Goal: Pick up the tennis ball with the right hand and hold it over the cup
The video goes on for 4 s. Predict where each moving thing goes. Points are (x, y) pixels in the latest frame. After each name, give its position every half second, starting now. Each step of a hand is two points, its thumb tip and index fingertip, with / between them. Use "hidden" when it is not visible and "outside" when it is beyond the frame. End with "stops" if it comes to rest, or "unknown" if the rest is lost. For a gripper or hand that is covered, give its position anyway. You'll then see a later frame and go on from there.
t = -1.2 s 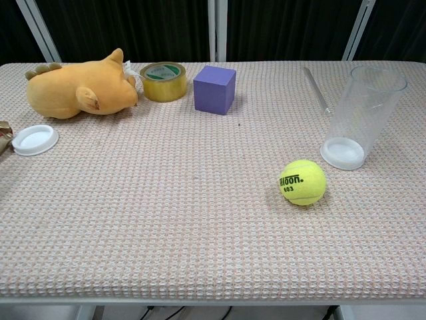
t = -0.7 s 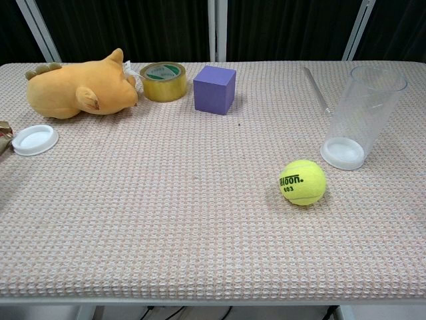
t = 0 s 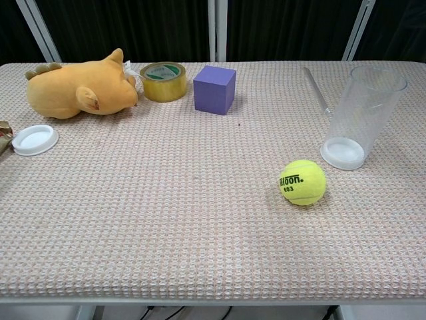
yellow tennis ball: (303, 182) (303, 182) (303, 182) (305, 184) (308, 178) (335, 98) (380, 17) (384, 49) (385, 57)
five-fingered robot hand: outside (366, 191)/(294, 114) (341, 211)/(284, 143) (325, 217)/(279, 165) (314, 204)/(280, 169) (334, 126)/(305, 92) (372, 44)/(349, 11) (379, 75)/(357, 35) (382, 84)/(357, 45)

